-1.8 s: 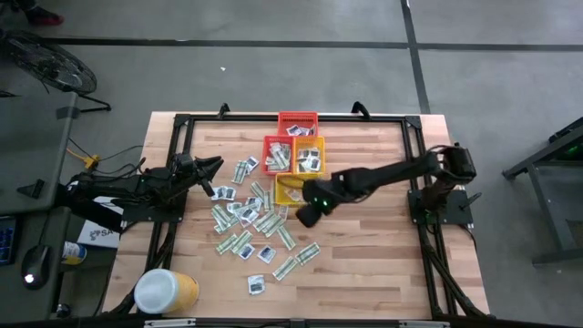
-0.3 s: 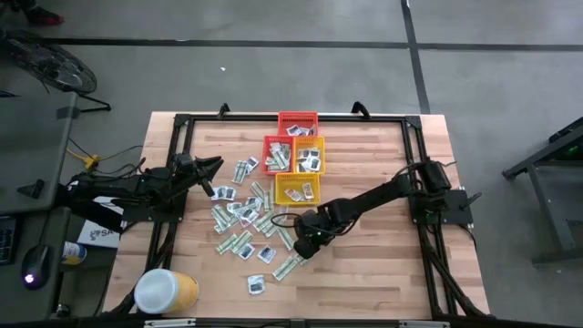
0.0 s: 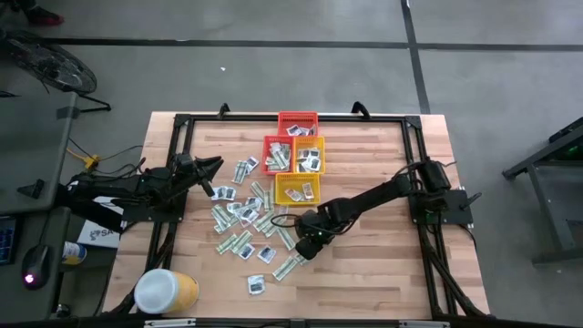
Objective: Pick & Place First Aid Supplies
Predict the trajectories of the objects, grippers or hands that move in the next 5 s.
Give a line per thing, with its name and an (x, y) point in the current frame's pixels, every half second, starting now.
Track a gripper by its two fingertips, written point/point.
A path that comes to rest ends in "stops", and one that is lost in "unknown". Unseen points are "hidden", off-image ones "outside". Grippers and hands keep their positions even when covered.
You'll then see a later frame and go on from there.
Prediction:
long green-white bandage strip: (308, 253) (308, 253) (310, 249) (311, 242) hidden (277, 162) (275, 156) stops
robot's right gripper: (320, 247)/(323, 244) (321, 246)/(323, 244) (321, 244)/(322, 244) (317, 234)/(317, 234) (293, 197)/(293, 197) (289, 159)/(289, 159) (279, 146)/(279, 146) (283, 150)/(284, 148) (279, 147)/(285, 140) (280, 196)/(281, 188) (302, 237)/(297, 229)

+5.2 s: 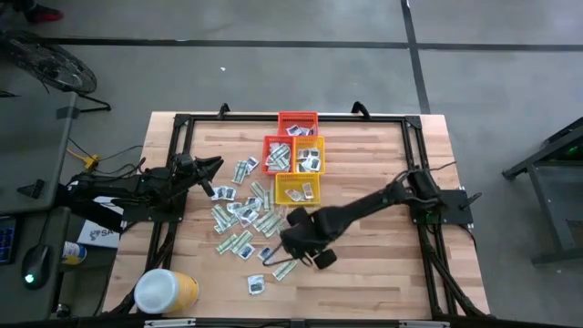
long green-white bandage strip: (286, 238) (286, 238) (286, 238) (286, 238) (288, 237) (285, 222) (279, 178) (279, 157) stops
robot's right gripper: (307, 245)/(302, 237) (303, 249)/(298, 240) (298, 247)/(294, 239) (294, 244)/(291, 239) (293, 243)/(293, 243) (290, 230)/(290, 230) (282, 182)/(282, 182) (281, 158)/(281, 158) (282, 161)/(282, 156) (277, 166)/(279, 156) (270, 186)/(272, 177)

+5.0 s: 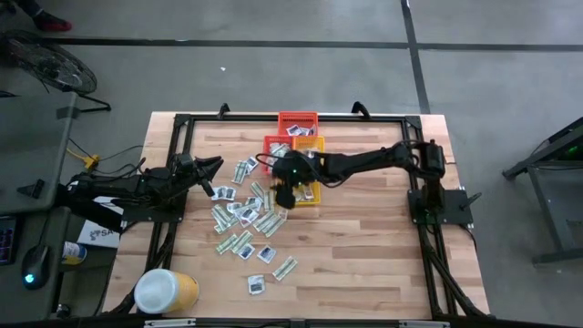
long green-white bandage strip: (285, 268) (285, 268) (285, 268) (285, 268) (284, 269) (283, 270) (283, 270) (283, 270) (280, 253) hidden (286, 152)
robot's right gripper: (270, 186)/(272, 177) (273, 223)/(275, 215) (293, 256)/(296, 248) (296, 264)/(303, 257) (289, 264)/(296, 259) (290, 269)/(296, 263) (294, 265)/(296, 263) (291, 260)/(291, 260) (285, 247)/(285, 247) (279, 189)/(279, 189) (291, 143)/(291, 143)

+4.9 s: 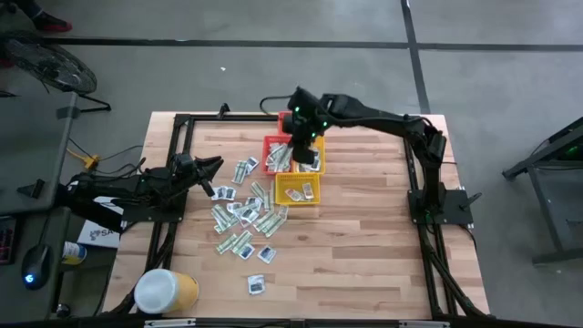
robot's right gripper: (289, 147)/(289, 147) (286, 143)/(286, 143) (284, 144)/(285, 144) (282, 143)/(286, 138) (310, 163)/(312, 156) (345, 186)/(345, 179) (357, 194)/(356, 187) (360, 199)/(359, 192) stops

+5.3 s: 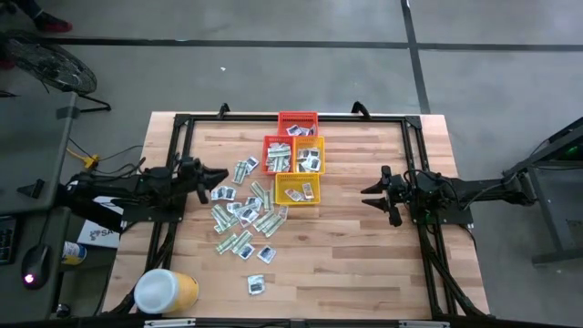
robot's left gripper: (227, 169)/(228, 172) (223, 165)/(226, 167) (221, 179)/(225, 181) (223, 189)/(230, 192) (217, 190)/(228, 194) (215, 190)/(225, 195) (215, 188)/(225, 193) (218, 189)/(224, 193) (220, 193)/(221, 193) (218, 191)/(218, 191) (221, 182)/(221, 182)

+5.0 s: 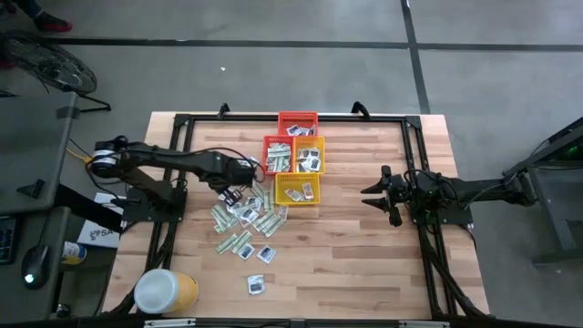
robot's left gripper: (221, 182)/(221, 182) (243, 171)/(243, 171) (276, 167)/(276, 167) (298, 156)/(298, 156) (307, 153)/(307, 153) (306, 154)/(306, 154) (306, 152)/(304, 159) (282, 152)/(284, 160) (253, 161)/(254, 168) (240, 174)/(245, 178) (233, 179)/(239, 180)

